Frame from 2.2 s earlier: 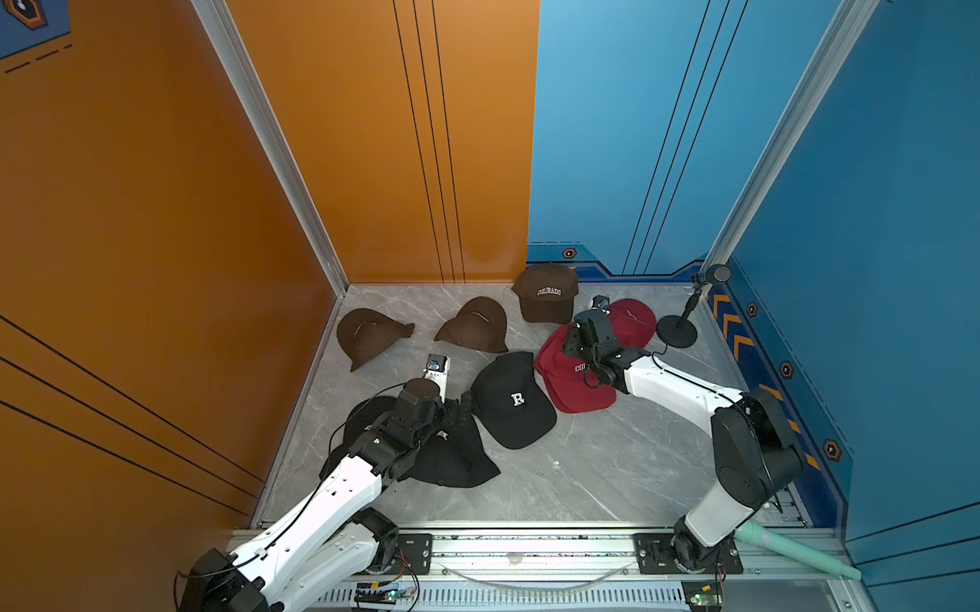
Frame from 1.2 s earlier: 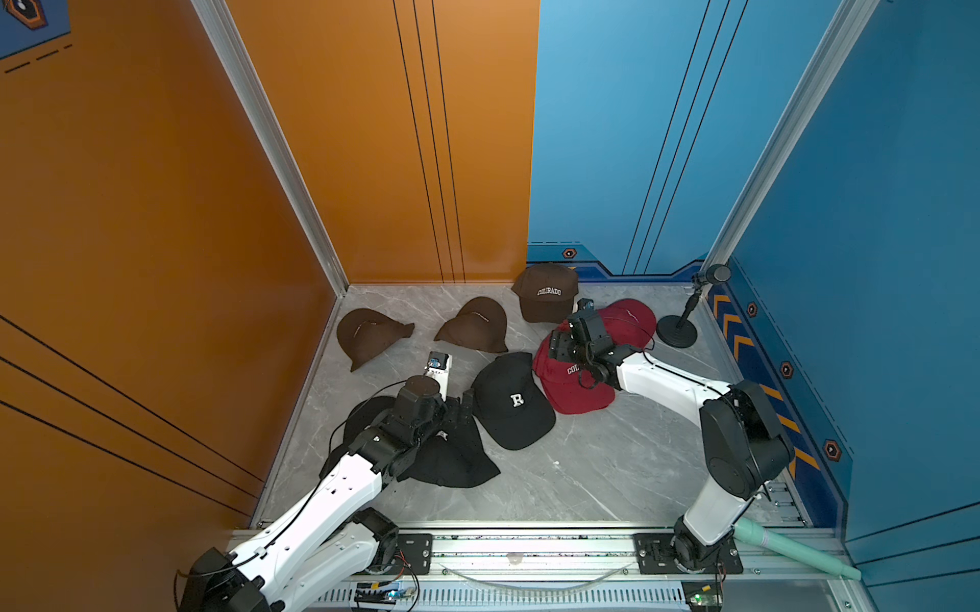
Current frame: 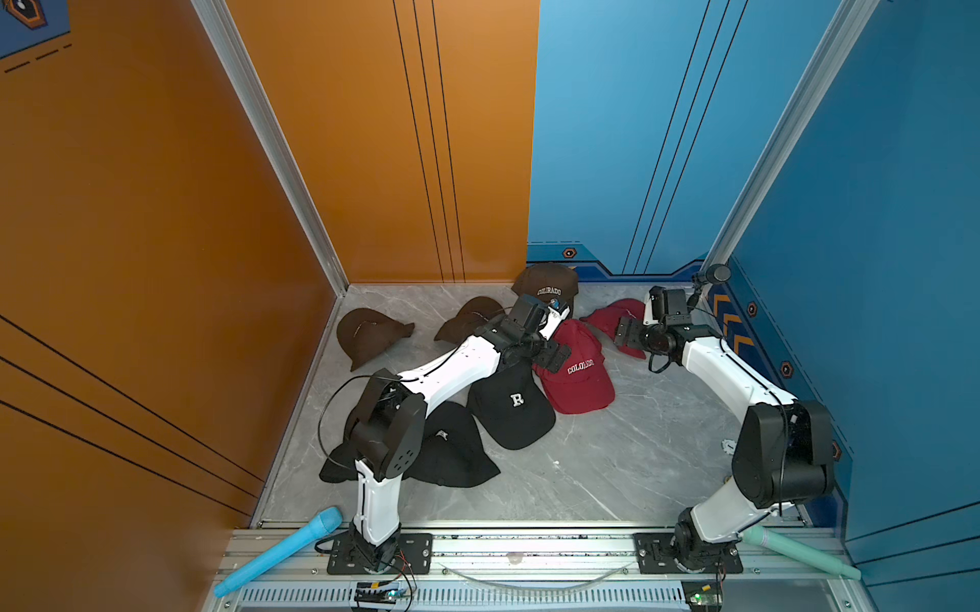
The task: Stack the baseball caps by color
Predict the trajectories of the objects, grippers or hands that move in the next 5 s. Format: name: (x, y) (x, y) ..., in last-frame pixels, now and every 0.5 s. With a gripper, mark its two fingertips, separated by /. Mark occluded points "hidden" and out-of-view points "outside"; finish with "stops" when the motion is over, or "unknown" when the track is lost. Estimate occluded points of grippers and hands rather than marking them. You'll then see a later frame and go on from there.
red baseball cap: (622, 326) (622, 326) (622, 326) (624, 322) (625, 319) (619, 319) hidden (654, 384) (649, 389) stops
left gripper: (554, 369)/(568, 353) (556, 369)/(570, 353) (544, 379)/(557, 363) (534, 387)/(548, 370) (530, 390)/(544, 373) (532, 394)/(547, 376) (534, 402)/(551, 383) (534, 415)/(551, 395) (533, 421)/(550, 400) (531, 424)/(548, 402) (578, 435)/(598, 416)
right gripper: (616, 340)/(620, 320) (608, 330)/(612, 312) (596, 340)/(594, 323) (588, 336)/(584, 321) (585, 334)/(580, 319) (591, 336)/(587, 321) (624, 364)/(614, 351) (630, 395)/(620, 385) (617, 409)/(608, 399) (611, 419)/(602, 409) (653, 393)/(651, 375)

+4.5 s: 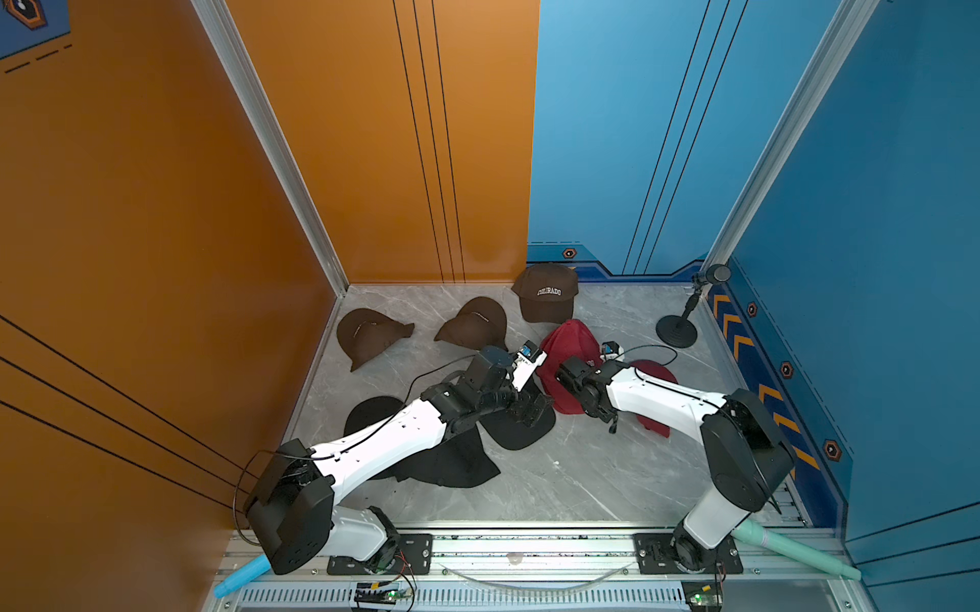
red baseball cap: (646, 395) (646, 395) (648, 395) (654, 395) (662, 394) (662, 397) (667, 407) (671, 414) stops
left gripper: (531, 424)/(548, 402) (578, 435)/(598, 416) (624, 424)/(643, 407) (646, 413)/(662, 397) (649, 404)/(662, 388) (642, 397)/(657, 384) (651, 393)/(662, 385) (655, 388)/(663, 383) (643, 382)/(651, 377) (631, 376)/(639, 370) (547, 398)/(561, 379)
right gripper: (611, 419)/(602, 409) (653, 393)/(651, 375) (673, 381)/(673, 357) (675, 377)/(673, 353) (675, 375)/(672, 352) (676, 376)/(673, 352) (681, 376)/(680, 352) (683, 378)/(683, 354) (680, 382)/(679, 358) (677, 386)/(675, 363) (640, 407)/(642, 378)

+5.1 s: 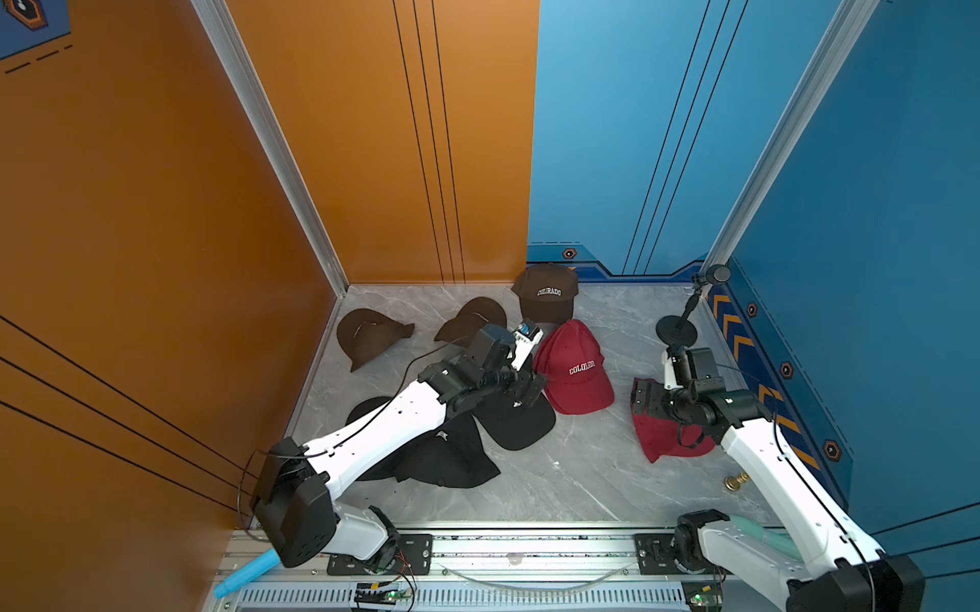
red baseball cap: (671, 419) (672, 421) (672, 421) (672, 421) (662, 417) (651, 413) (637, 403) (608, 384) (581, 369) (577, 361) (576, 361)
left gripper: (530, 402)/(545, 381) (508, 413)/(522, 392) (505, 410)/(519, 389) (501, 407)/(513, 384) (501, 407)/(514, 384) (502, 407)/(514, 384) (503, 408)/(516, 385) (507, 409)/(519, 387) (510, 411)/(523, 389) stops
right gripper: (632, 412)/(635, 381) (625, 405)/(617, 379) (637, 419)/(620, 398) (635, 415)/(619, 396) (636, 403)/(620, 385) (637, 391)/(621, 373) (636, 377)/(627, 357) (617, 356)/(616, 336) (583, 341)/(584, 321) (570, 334)/(571, 314) (560, 330)/(562, 311)

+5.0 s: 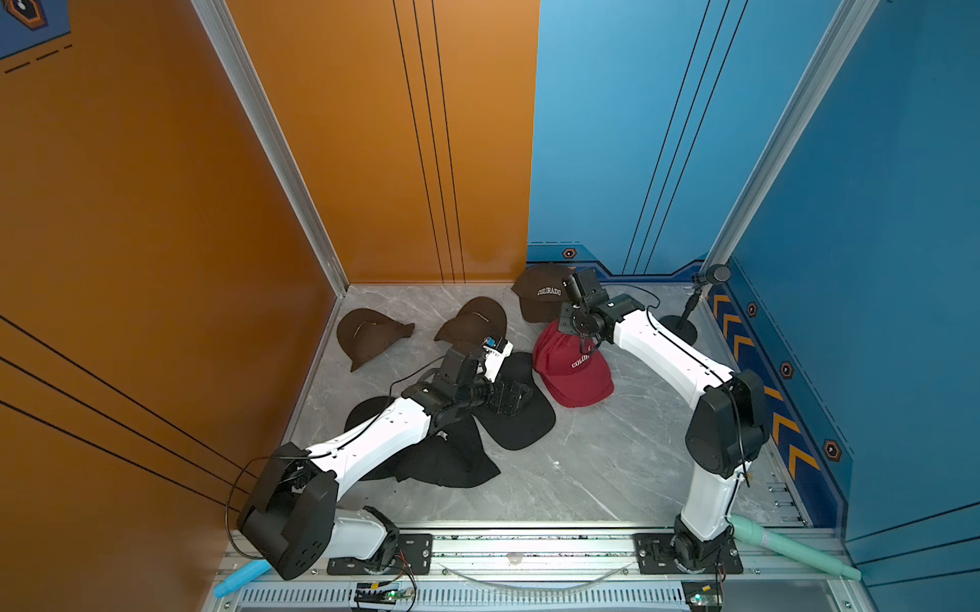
left gripper: (513, 412)/(527, 390) (513, 413)/(528, 391) (513, 413)/(528, 392) (514, 412)/(530, 390) (514, 413)/(530, 391) (514, 413)/(530, 392) (530, 389)/(544, 369) (546, 365)/(559, 348) (553, 355)/(565, 340) (548, 353)/(559, 340) (563, 361)/(577, 353)
right gripper: (560, 330)/(562, 311) (551, 325)/(554, 300) (568, 338)/(570, 313) (567, 346)/(568, 323) (552, 350)/(551, 328) (546, 352)/(544, 330) (578, 346)/(573, 323) (612, 347)/(604, 324) (628, 358)/(617, 334) stops

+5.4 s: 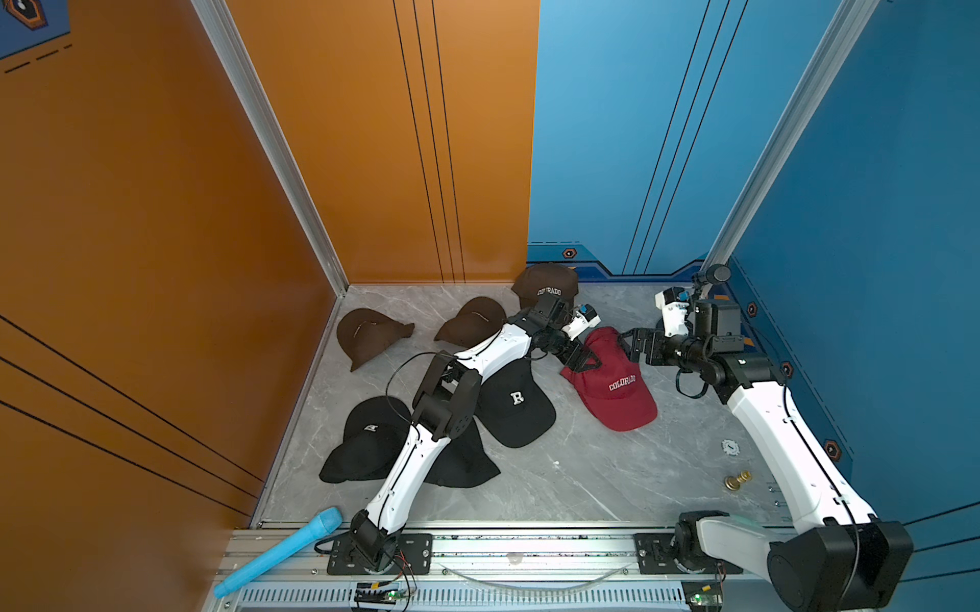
red baseball cap: (611, 379) (626, 392) (632, 398) stops
red baseball cap: (609, 382) (625, 393) (631, 399) stops
left gripper: (583, 370)/(600, 364) (603, 375)/(622, 370) (600, 381)/(616, 373) (550, 381)/(561, 369) (499, 381)/(506, 366) (490, 376)/(494, 363) (498, 375)/(504, 364) (503, 375)/(510, 365) (504, 370)/(511, 363) (506, 374)/(515, 366) (513, 374)/(522, 365)
right gripper: (629, 360)/(619, 335) (629, 360)/(619, 337) (629, 361)/(617, 337) (604, 371)/(591, 348) (580, 380)/(565, 360) (570, 384)/(554, 364) stops

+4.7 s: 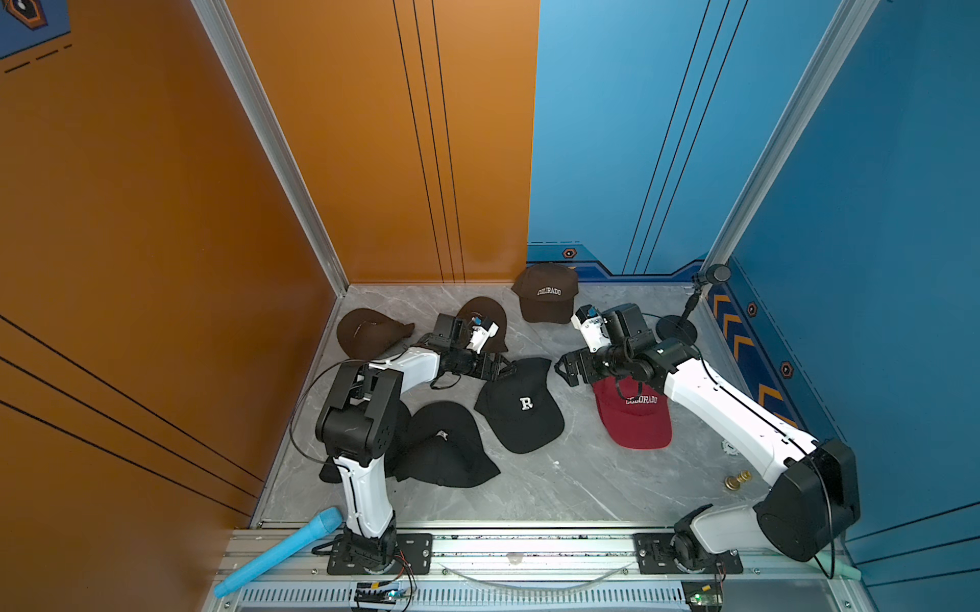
black cap with white R: (521, 404) (524, 405) (524, 406) (528, 408) (531, 410) (535, 410) (531, 356) (534, 339) (552, 368) (545, 380) (538, 392)
left gripper: (507, 376)/(516, 367) (515, 374)/(524, 365) (519, 378)/(528, 370) (525, 378)/(533, 370) (525, 375)/(533, 369) (525, 370)/(532, 365) (534, 336)/(541, 330) (548, 337)/(554, 332) (550, 333)/(556, 326) (537, 344)/(543, 337) (524, 356)/(530, 347)
right gripper: (570, 384)/(554, 366) (571, 384)/(556, 366) (571, 386)/(558, 366) (571, 387)/(559, 366) (572, 387)/(560, 366) (574, 388)/(561, 367) (568, 386)/(556, 366) (558, 382)/(545, 364) (564, 375)/(556, 357) (553, 378)/(544, 358) (543, 381)/(531, 359)

